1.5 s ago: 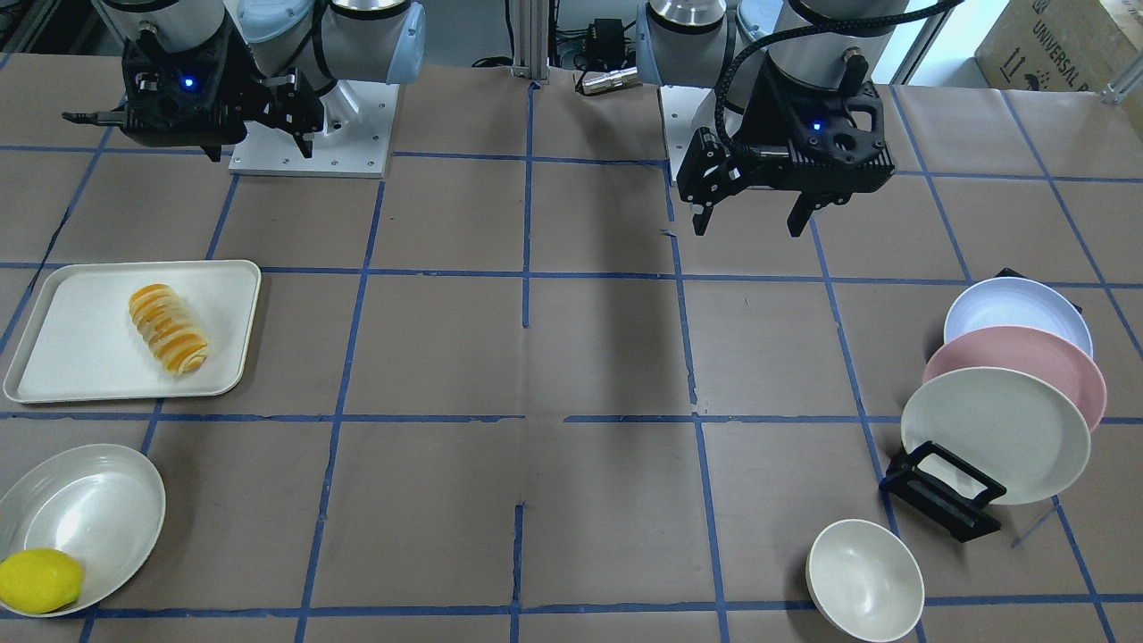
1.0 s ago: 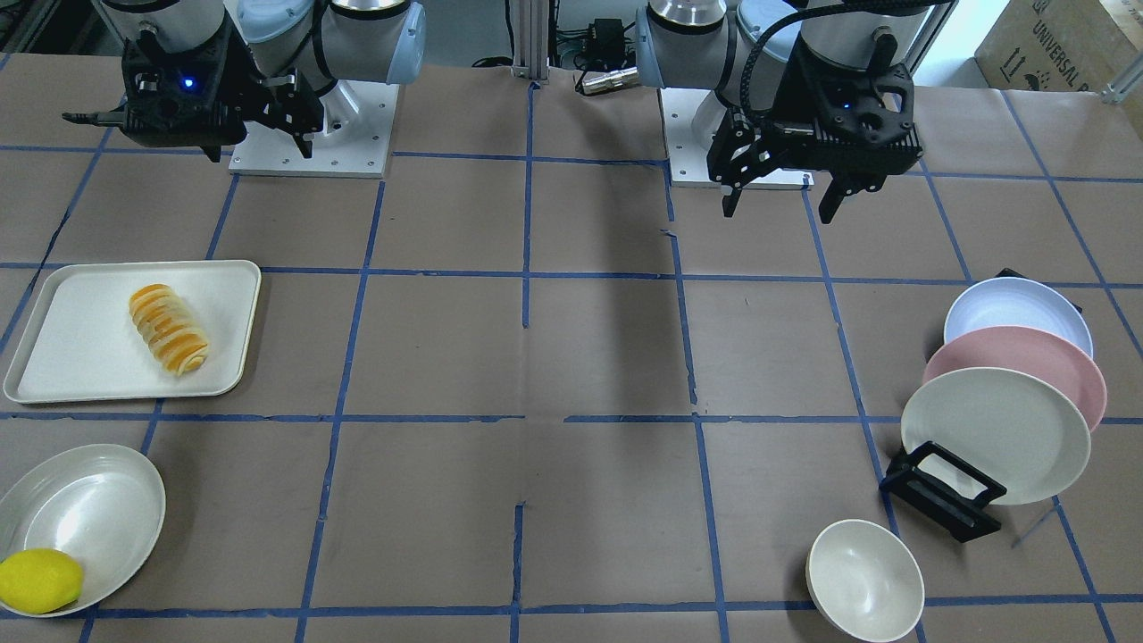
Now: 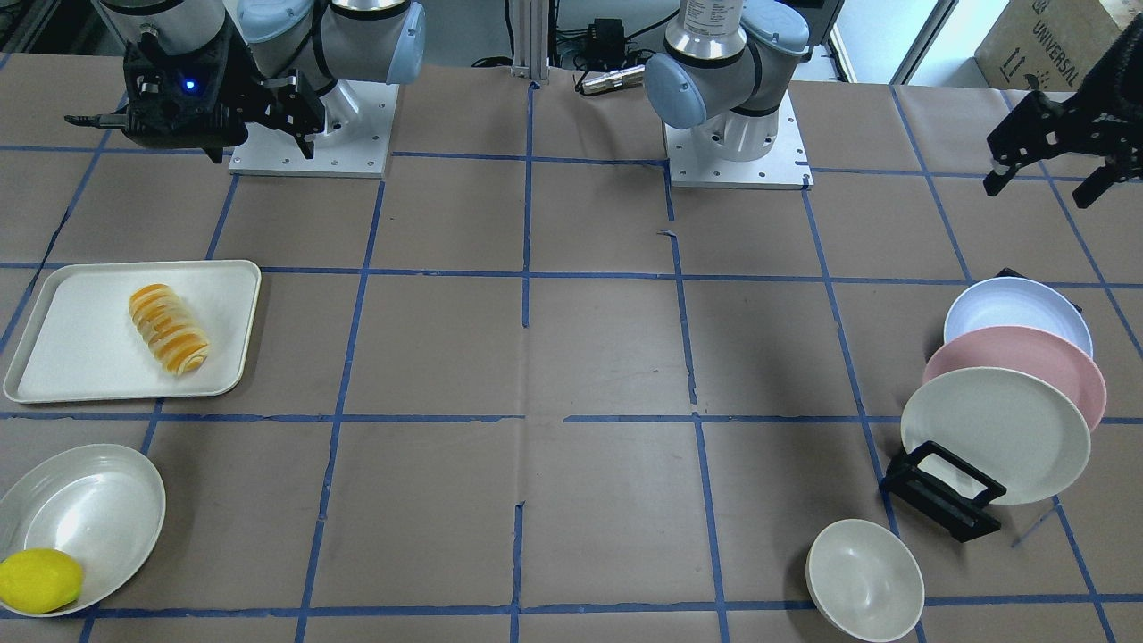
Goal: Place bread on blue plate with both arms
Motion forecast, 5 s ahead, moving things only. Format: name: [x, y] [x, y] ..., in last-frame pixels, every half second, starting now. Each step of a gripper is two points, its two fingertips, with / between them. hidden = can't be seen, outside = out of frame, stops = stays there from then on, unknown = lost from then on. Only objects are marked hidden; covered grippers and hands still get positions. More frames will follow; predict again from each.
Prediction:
striped bread roll: [168, 329] [168, 329] [168, 329] [168, 329] [168, 329] [168, 329] [165, 329] [158, 330] [152, 330] [141, 290] [178, 221]
blue plate: [1018, 338] [1018, 338] [1018, 338] [1018, 337] [1017, 337] [1017, 336] [1021, 334] [1030, 329] [1039, 325] [1080, 267] [1084, 234]
robot's left gripper: [1073, 202]/[991, 191] outside/[1086, 193] outside/[1131, 262] [1136, 330]/[1092, 313] [1105, 345]/[1066, 327] [1083, 357]/[1048, 340] [1066, 356]/[1051, 348] [1068, 352]/[1064, 350] [1098, 345]/[1094, 343] outside outside
robot's right gripper: [311, 157]/[228, 160] [311, 162]/[229, 170] [233, 198]/[156, 221] [182, 225]/[112, 258] [178, 280]/[114, 316] [173, 306]/[111, 345] [189, 314]/[131, 352] [200, 313]/[141, 348] [162, 324]/[134, 336] [137, 290]/[130, 292] [180, 207]/[174, 209]

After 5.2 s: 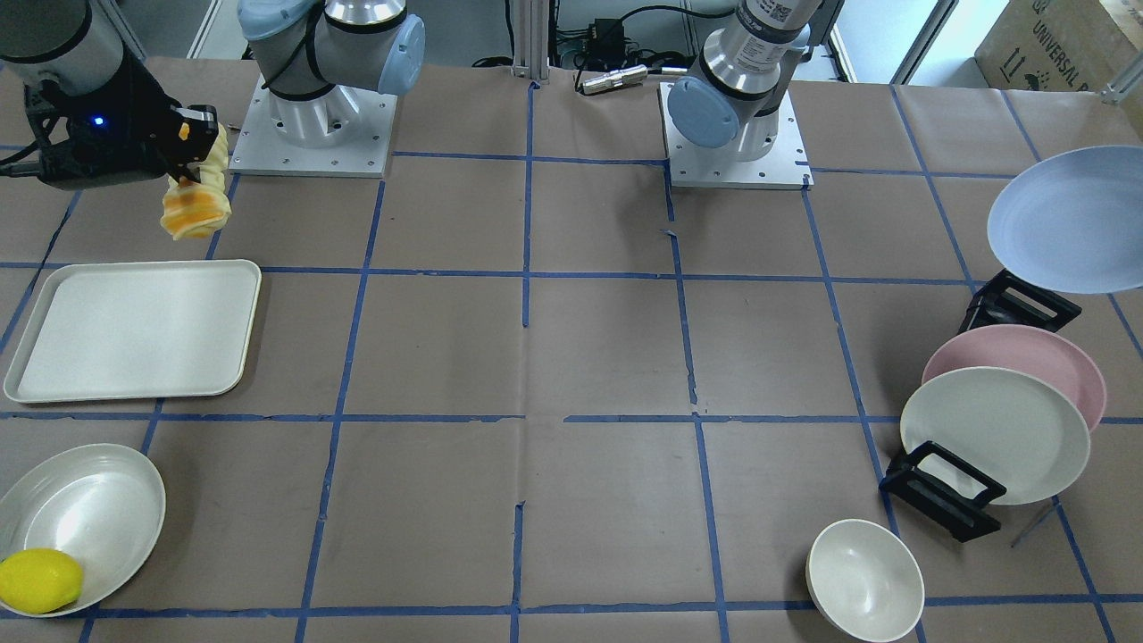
striped bread roll: [198, 186] [208, 182] [218, 179] [214, 178] [211, 177] [215, 177] [219, 178] [233, 183] [253, 191] [334, 267] [438, 370]
blue plate: [1084, 220] [930, 264] [780, 307] [669, 330] [568, 352] [529, 369] [501, 386] [507, 393] stops
robot's left gripper: outside [1070, 290]/[1063, 286] [854, 339]/[847, 335] [690, 363]/[683, 360] [621, 384]/[615, 380] [573, 401]/[568, 398] [583, 415]/[558, 401] [707, 382]/[634, 357] [762, 266]/[678, 248] [798, 228]/[711, 219] [793, 222]/[708, 217]
robot's right gripper: [200, 182]/[193, 183] [221, 175]/[214, 175] [220, 175]/[213, 175] [215, 173]/[208, 173] [213, 172]/[206, 173] [214, 172]/[207, 173] [221, 172]/[214, 173] [222, 172]/[215, 173] [241, 178]/[234, 178] [347, 236]/[340, 237] [435, 339]/[429, 339]

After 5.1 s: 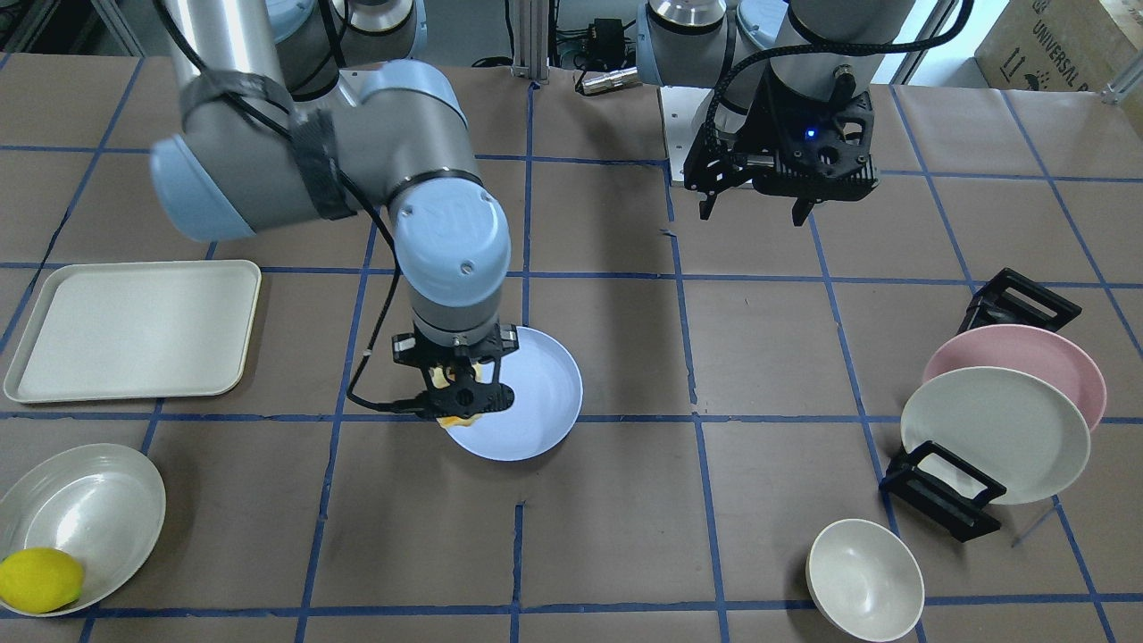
striped bread roll: [459, 391] [472, 395] [485, 399] [495, 402] stops
robot's right gripper: [456, 360]/[450, 361] [497, 394]/[492, 395] [512, 389]/[478, 392] [491, 370]/[421, 380] [338, 276]/[257, 292] [240, 195]/[153, 209] [250, 188]/[164, 200] stops

